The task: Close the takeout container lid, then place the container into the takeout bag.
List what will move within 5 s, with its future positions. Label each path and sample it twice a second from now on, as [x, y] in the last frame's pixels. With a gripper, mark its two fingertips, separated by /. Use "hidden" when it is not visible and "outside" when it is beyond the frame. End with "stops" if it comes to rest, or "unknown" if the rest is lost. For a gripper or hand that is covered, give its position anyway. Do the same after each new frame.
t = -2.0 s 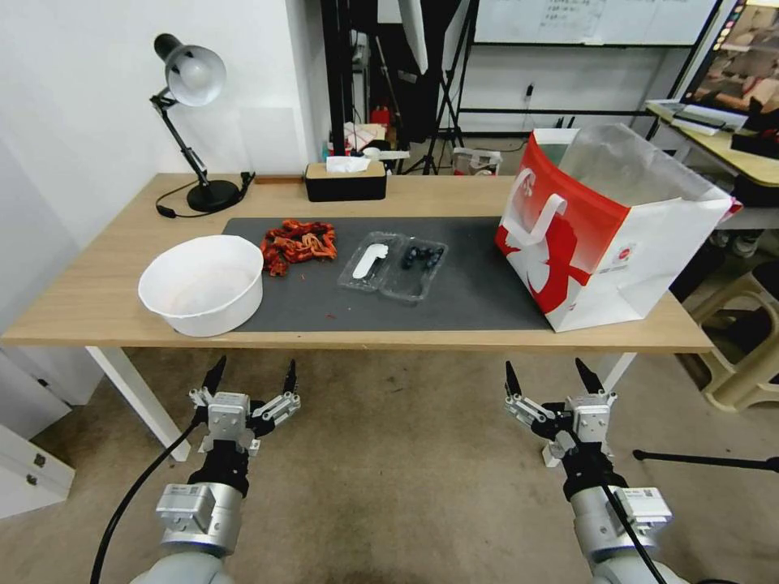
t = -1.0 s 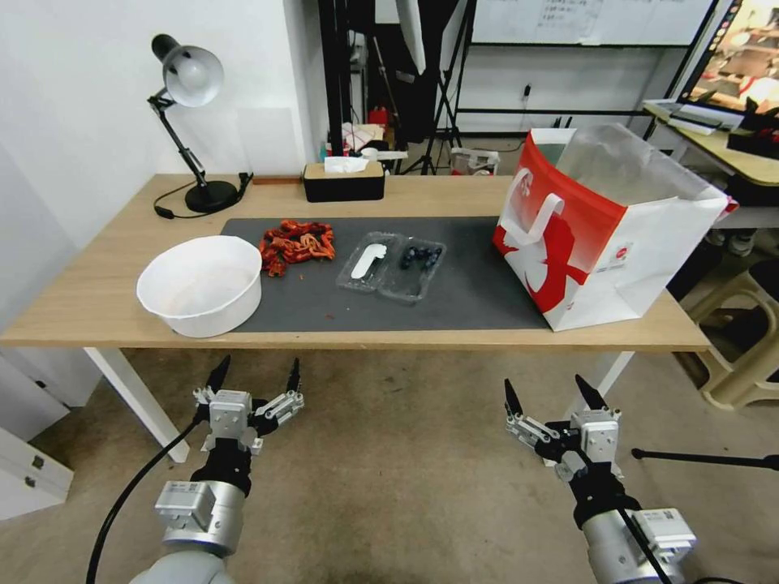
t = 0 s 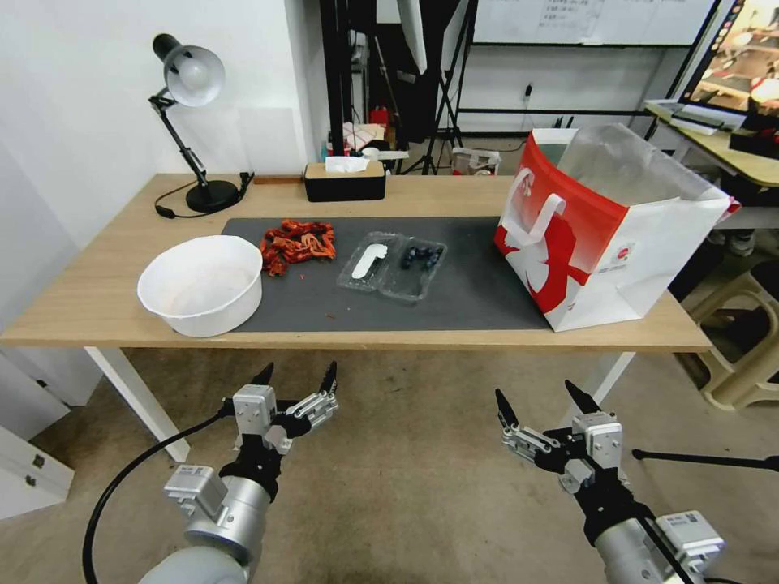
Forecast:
robot's left gripper: [276, 365]/[335, 364] [273, 365]/[333, 363] [273, 365]/[332, 363] [271, 366]/[330, 363] [270, 368]/[329, 365] [266, 369]/[325, 365] [263, 373]/[322, 367] stops
robot's right gripper: [566, 382]/[499, 391] [565, 382]/[498, 391] [563, 382]/[497, 390] [553, 368]/[490, 375] [534, 332]/[479, 341] [512, 291]/[464, 296] [487, 278]/[440, 278] [473, 271]/[425, 273] [466, 275]/[419, 278] [465, 280]/[419, 283] [472, 282]/[426, 284]

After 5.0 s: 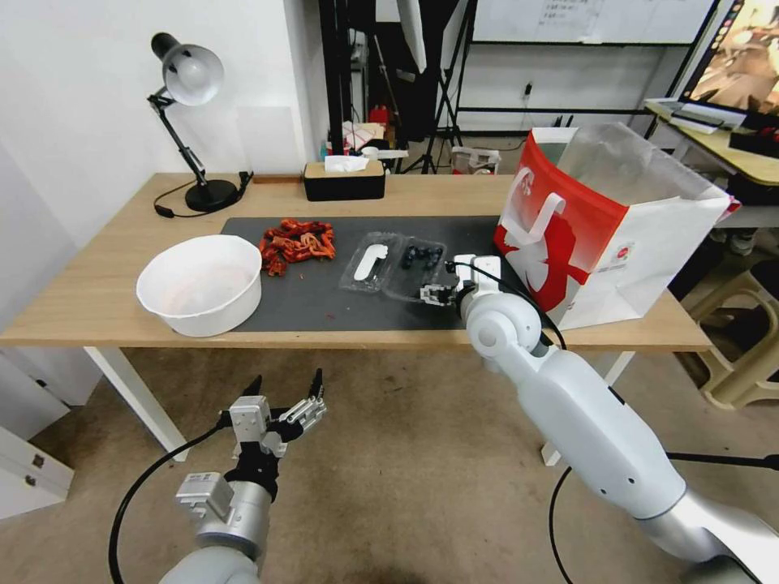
robot's left gripper: [263, 377]/[320, 371] [263, 377]/[320, 370] [264, 377]/[321, 370] [265, 376]/[322, 369] [271, 374]/[327, 367] [277, 371]/[332, 366] [288, 358]/[336, 342] [344, 338]/[377, 313] [392, 306]/[419, 272] stops
robot's right gripper: [472, 282]/[426, 284] [486, 280]/[439, 282] [492, 280]/[445, 282] [490, 247]/[441, 253] [514, 266]/[461, 283] [536, 343]/[478, 356] [526, 364]/[469, 376] [528, 368]/[470, 380] stops

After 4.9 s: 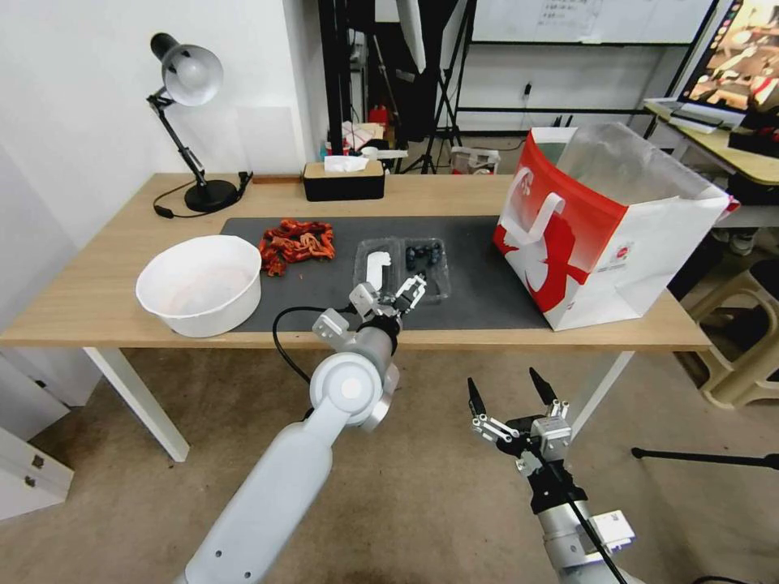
clear plastic takeout container: [402, 270] [402, 270] [402, 270] [400, 269] [400, 263] [411, 261] [423, 261] [431, 259] [437, 256] stops
robot's left gripper: [397, 305]/[425, 272] [392, 306]/[419, 273] [389, 305]/[416, 273] [385, 300]/[408, 266] [387, 285]/[409, 251] [397, 272]/[428, 250] [405, 261]/[439, 243] [431, 252]/[469, 240] [452, 255]/[490, 241] [456, 270]/[472, 260] [457, 267]/[458, 267]
robot's right gripper: [530, 370]/[471, 380] [528, 370]/[469, 380] [525, 371]/[467, 382] [519, 377]/[461, 388] [517, 379]/[459, 390] [519, 379]/[461, 390] [521, 379]/[462, 391] [522, 378]/[464, 390] [525, 377]/[466, 388] [533, 356]/[475, 363] [535, 302]/[509, 279]

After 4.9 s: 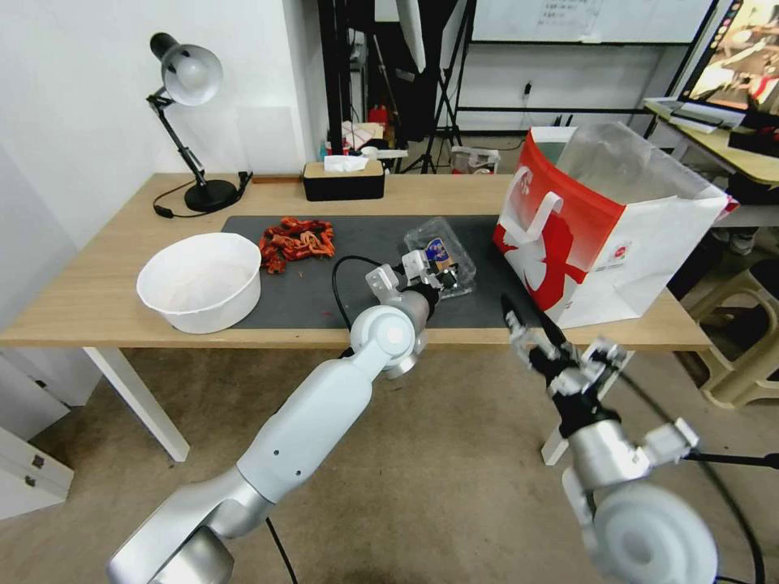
robot's right gripper: [542, 313]/[505, 298] [511, 285]/[494, 254] [498, 265]/[477, 235] [498, 259]/[467, 237] [495, 258]/[459, 244] [481, 261]/[446, 249] [477, 259]/[444, 245] [475, 258]/[443, 243] [471, 260]/[440, 244] [469, 260]/[438, 244] [465, 263]/[434, 247]

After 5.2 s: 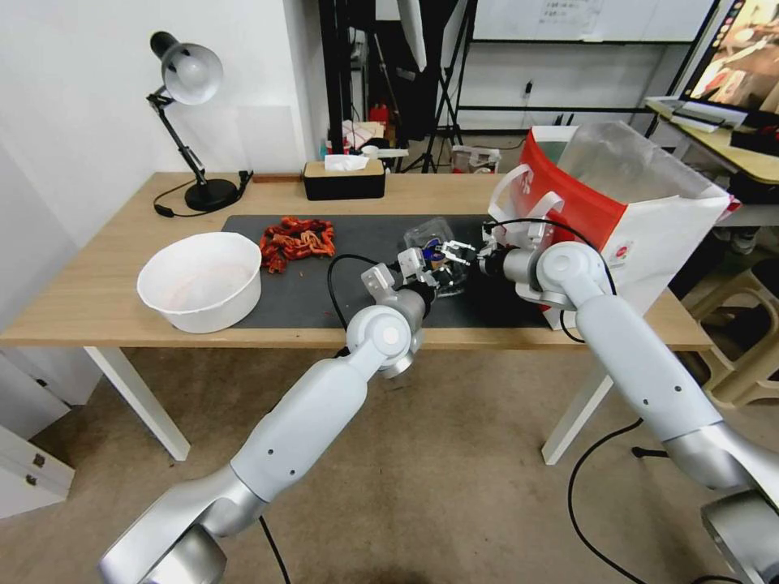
clear plastic takeout container: [435, 258] [432, 258] [432, 258] [429, 261] [431, 265] [431, 266] [430, 263] [425, 250] [441, 203] [464, 148] [535, 122]
robot's left gripper: [454, 263]/[454, 263] [455, 261]/[455, 261] [460, 263]/[460, 263] [462, 263]/[462, 263] [459, 261]/[459, 261] [451, 251]/[451, 250] [419, 250]/[420, 250] [360, 281]/[376, 277] [316, 327]/[360, 325] [301, 342]/[349, 339] [299, 346]/[348, 343]
robot's right gripper: [462, 263]/[432, 247] [457, 262]/[427, 246] [454, 261]/[434, 251] [445, 257]/[443, 255] [447, 256]/[447, 256] [449, 256]/[448, 256] [448, 250]/[448, 249] [440, 233]/[440, 233] [459, 198]/[459, 198] [488, 131]/[488, 131] [578, 63]/[578, 63]

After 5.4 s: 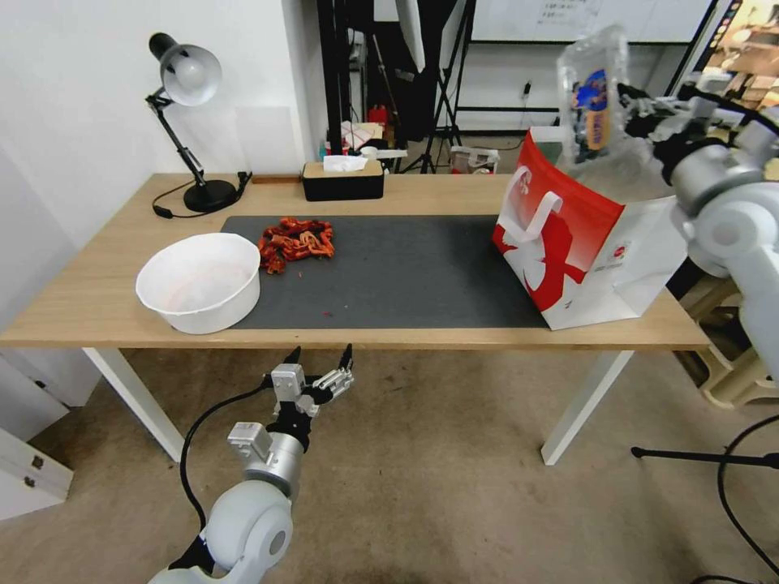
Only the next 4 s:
robot's left gripper: [303, 350]/[351, 347] [305, 354]/[354, 351] [303, 354]/[351, 351] [305, 353]/[354, 350] [292, 354]/[342, 351] [276, 354]/[328, 353] [270, 361]/[323, 359] stops
robot's right gripper: [641, 82]/[641, 82] [658, 107]/[652, 106] [658, 114]/[619, 111] [616, 151]/[559, 165] [614, 229]/[552, 244] [632, 326]/[569, 324] [611, 360]/[553, 354] stops

